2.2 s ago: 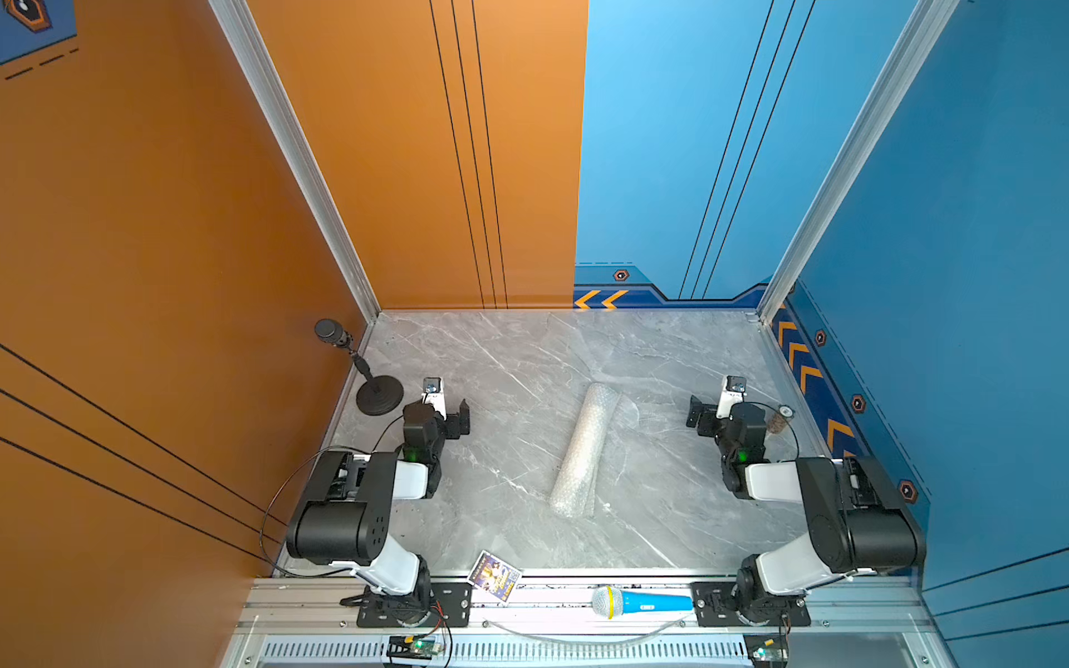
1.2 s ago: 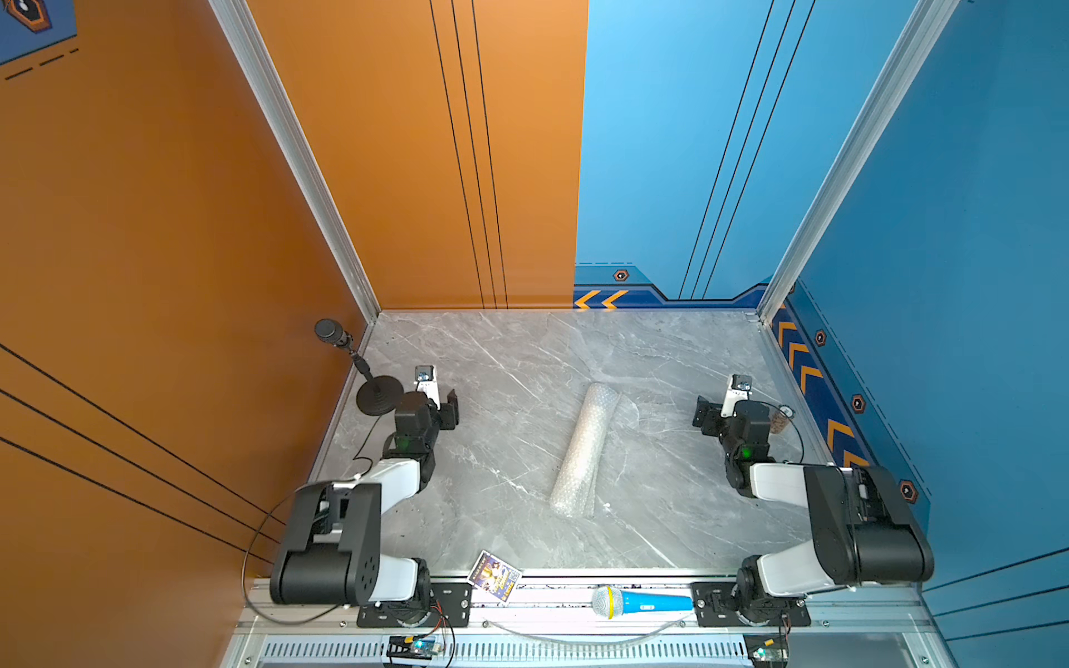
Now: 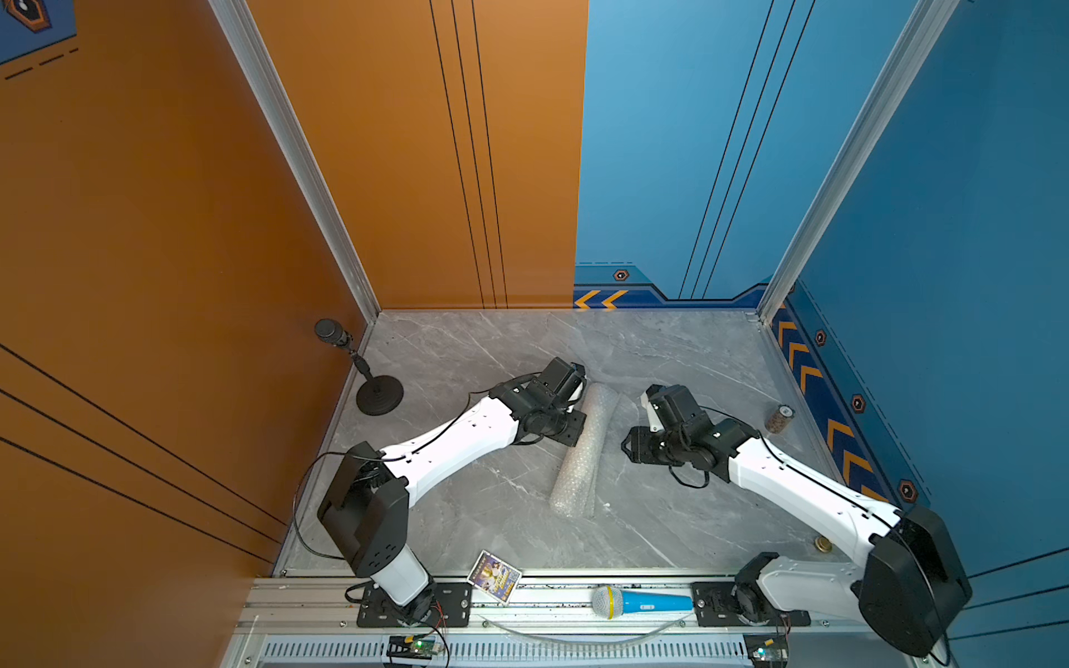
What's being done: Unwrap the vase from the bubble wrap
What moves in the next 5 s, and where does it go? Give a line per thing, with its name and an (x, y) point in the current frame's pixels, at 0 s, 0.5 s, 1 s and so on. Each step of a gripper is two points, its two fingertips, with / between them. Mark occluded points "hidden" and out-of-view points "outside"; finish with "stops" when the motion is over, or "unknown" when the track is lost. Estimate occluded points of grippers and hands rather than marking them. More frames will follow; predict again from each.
robot's right gripper: (623, 447)/(642, 448) (603, 439)/(616, 440) (600, 442)/(613, 443) (598, 438)/(609, 439) (599, 437)/(610, 438) (602, 437)/(614, 438) (602, 438)/(613, 439) (600, 440)/(610, 441) (602, 443)/(605, 444) (605, 442)/(606, 442) (610, 441)/(611, 441)

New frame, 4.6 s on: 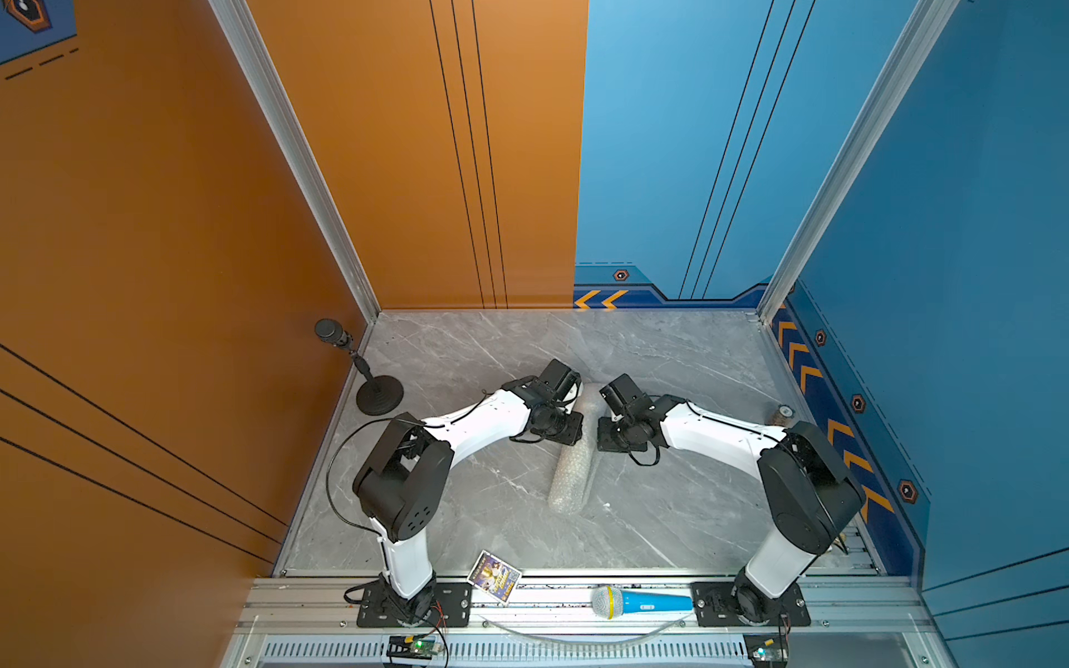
white ribbed vase: (578, 439) (587, 439) (594, 439) (597, 439) (598, 439) (598, 439) (596, 438) (589, 433) (579, 428) (580, 426) (601, 426)
clear bubble wrap sheet: (580, 448) (589, 448) (596, 449) (599, 449) (600, 449) (600, 449) (598, 448) (596, 444) (597, 440) (603, 439) (625, 439)
robot's left gripper: (567, 433)/(579, 437) (552, 431)/(565, 434) (567, 430)/(581, 434) (586, 421)/(601, 426) (594, 425)/(609, 431) (594, 431)/(609, 438) (592, 430)/(606, 436) (584, 424)/(597, 429) (544, 427)/(559, 430) (539, 404)/(555, 407) (568, 411)/(584, 417)
robot's right gripper: (606, 442)/(607, 442) (613, 440)/(614, 440) (617, 442)/(620, 442) (622, 429)/(631, 430) (621, 421)/(630, 422) (620, 424)/(628, 425) (625, 426)/(626, 426) (630, 426)/(631, 426) (643, 420)/(644, 420) (650, 419)/(651, 419) (671, 417)/(672, 417)

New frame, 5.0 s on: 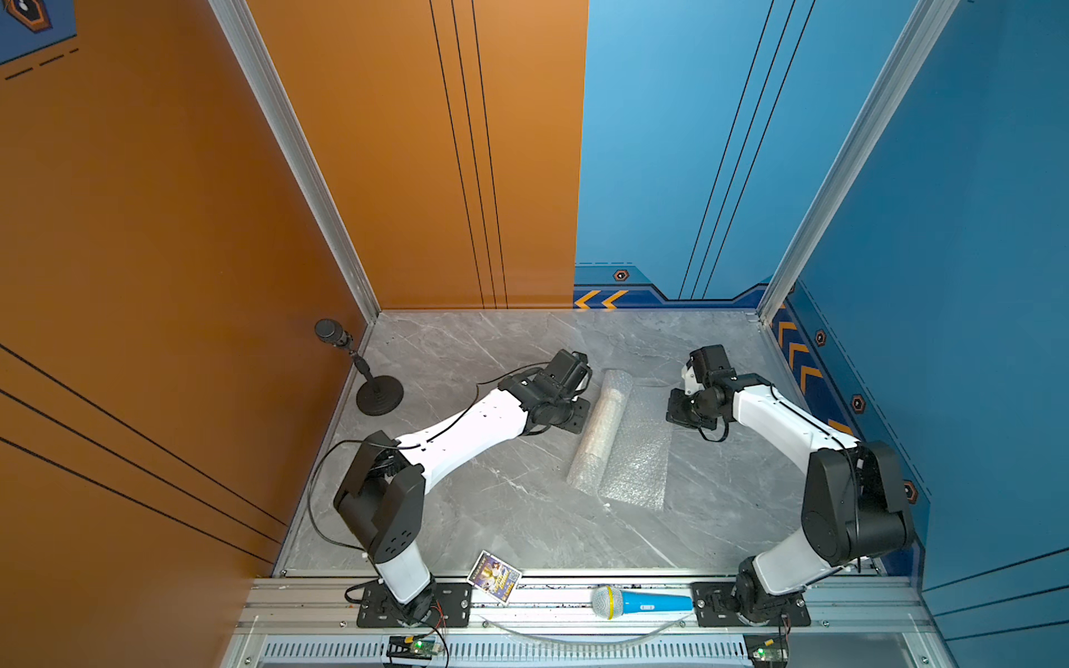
white ribbed vase: (601, 426) (602, 426) (601, 425) (590, 422) (577, 418) (578, 416) (586, 416) (590, 417) (589, 417) (572, 411) (561, 407)
robot's left gripper: (568, 411)/(584, 417) (618, 417)/(633, 425) (611, 423)/(625, 434) (588, 411)/(602, 421) (566, 402)/(581, 409) (547, 410)/(562, 414) (544, 405)/(560, 410) (598, 404)/(614, 413) (582, 409)/(597, 419) (548, 397)/(563, 404) (518, 405)/(534, 409)
robot's right gripper: (671, 417)/(672, 417) (673, 419)/(675, 419) (673, 420)/(673, 420) (675, 419)/(675, 420) (676, 420)/(677, 421) (683, 419)/(684, 419) (693, 418)/(694, 418) stops

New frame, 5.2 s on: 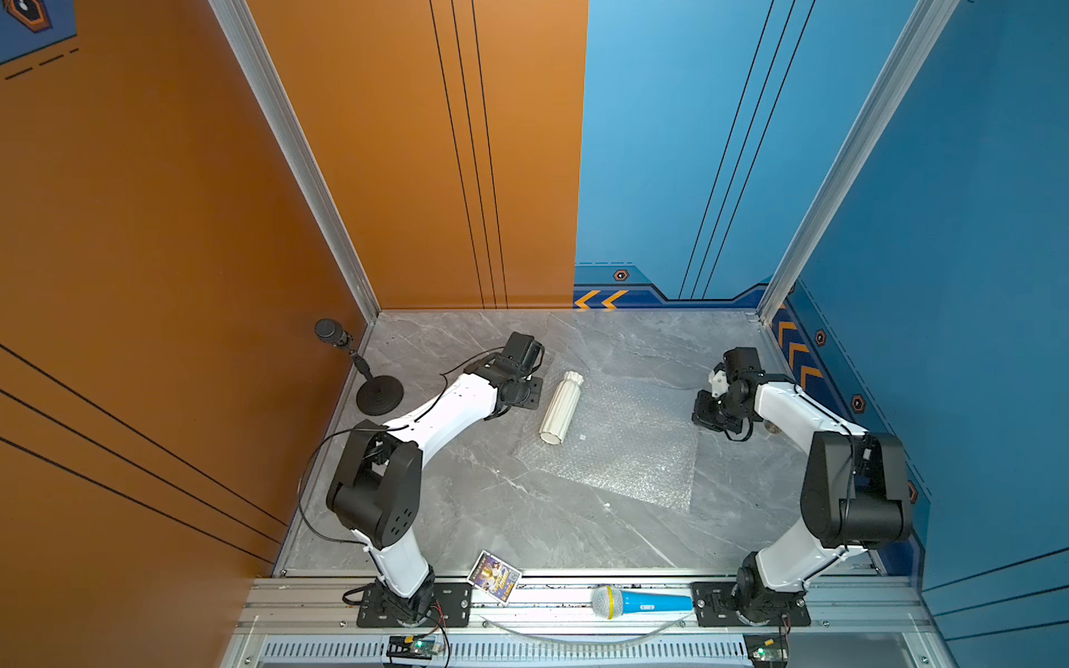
robot's left gripper: (518, 391)/(534, 394) (524, 385)/(551, 390) (545, 398)/(573, 405) (550, 405)/(576, 412) (555, 407)/(576, 413) (557, 393)/(579, 400) (563, 402)/(583, 409) (568, 401)/(588, 409) stops
robot's right gripper: (696, 421)/(696, 422) (694, 408)/(710, 414) (677, 396)/(695, 400) (663, 397)/(681, 400) (662, 397)/(680, 400) (631, 385)/(647, 391) (601, 373)/(616, 383) (590, 368)/(604, 381) (588, 360)/(599, 374) (590, 362)/(598, 372) (594, 358)/(606, 365)

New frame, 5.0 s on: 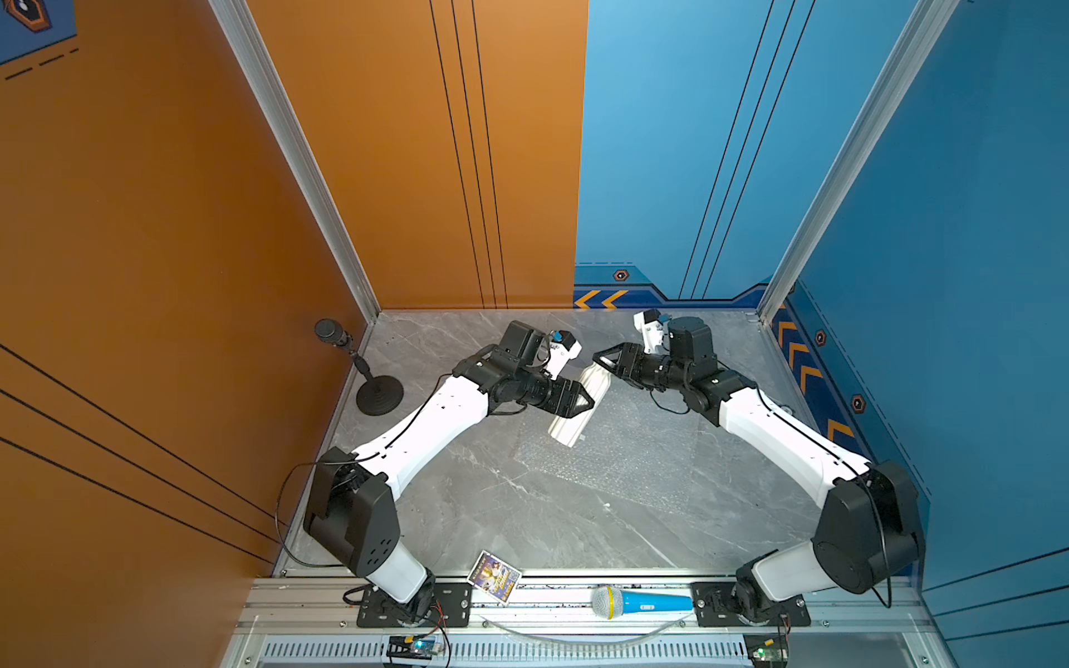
white ribbed vase: (581, 402) (589, 377) (596, 351) (595, 338) stops
robot's left gripper: (569, 397)/(592, 405) (534, 379)/(560, 385) (525, 379)/(551, 383) (522, 373)/(549, 377) (520, 373)/(547, 376) stops
robot's right gripper: (595, 357)/(607, 364) (604, 351)/(623, 350) (598, 313)/(619, 309) (592, 314)/(611, 311) (590, 306)/(609, 302) (589, 311)/(608, 307) (590, 313)/(608, 309) (590, 313)/(608, 309) (589, 315)/(608, 310) (587, 315)/(612, 308) (587, 311)/(618, 304)

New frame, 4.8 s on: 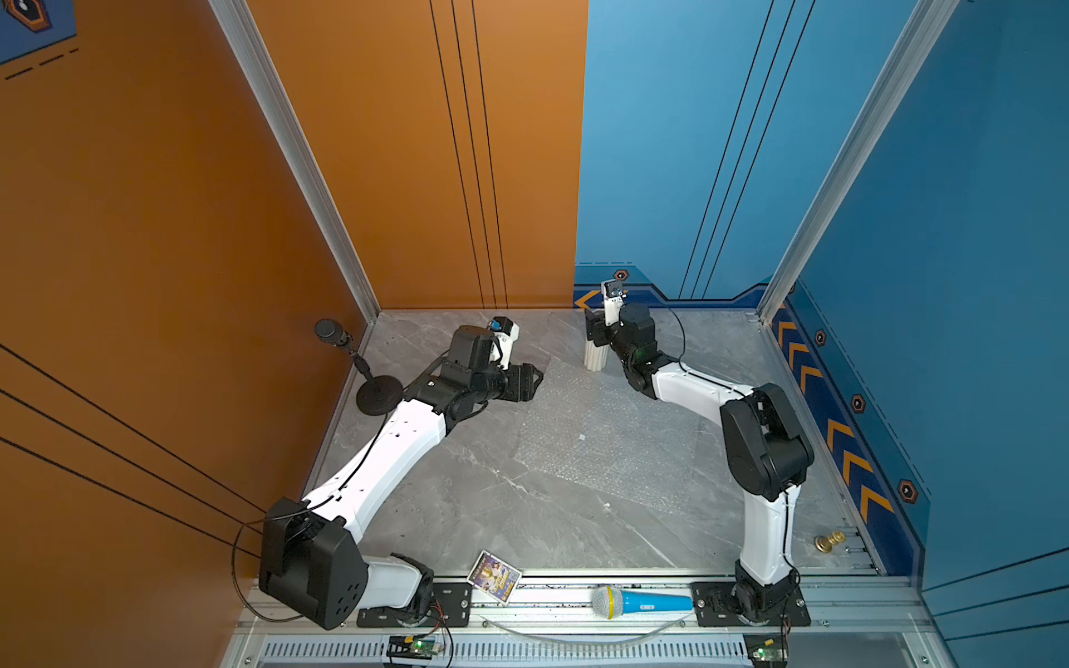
robot's left gripper: (514, 373)/(541, 377) (506, 373)/(535, 376) (468, 371)/(499, 370) (400, 400)/(444, 392) (401, 424)/(443, 415) (416, 409)/(456, 406) (416, 407)/(457, 404) (421, 397)/(461, 397) stops
robot's right gripper: (587, 310)/(615, 302) (593, 309)/(626, 302) (685, 287)/(725, 293) (712, 366)/(758, 376) (712, 378)/(758, 390) (714, 386)/(758, 400) (717, 393)/(760, 407) (702, 399)/(744, 407) (696, 397)/(738, 403) stops

